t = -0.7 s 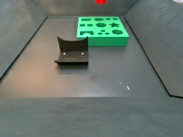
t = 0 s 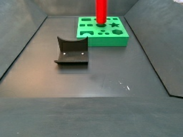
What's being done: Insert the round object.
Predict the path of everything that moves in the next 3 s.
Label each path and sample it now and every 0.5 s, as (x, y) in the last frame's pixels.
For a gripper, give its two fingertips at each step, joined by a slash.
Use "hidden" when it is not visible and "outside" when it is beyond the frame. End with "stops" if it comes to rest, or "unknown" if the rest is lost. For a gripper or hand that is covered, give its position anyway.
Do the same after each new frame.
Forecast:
red cylinder: (101, 8) (100, 9) (100, 11) (102, 11) (100, 13) (100, 16) (101, 17)
robot gripper: outside outside outside outside (94, 2)/(107, 3) (94, 7)/(107, 7) (95, 8)/(107, 9)

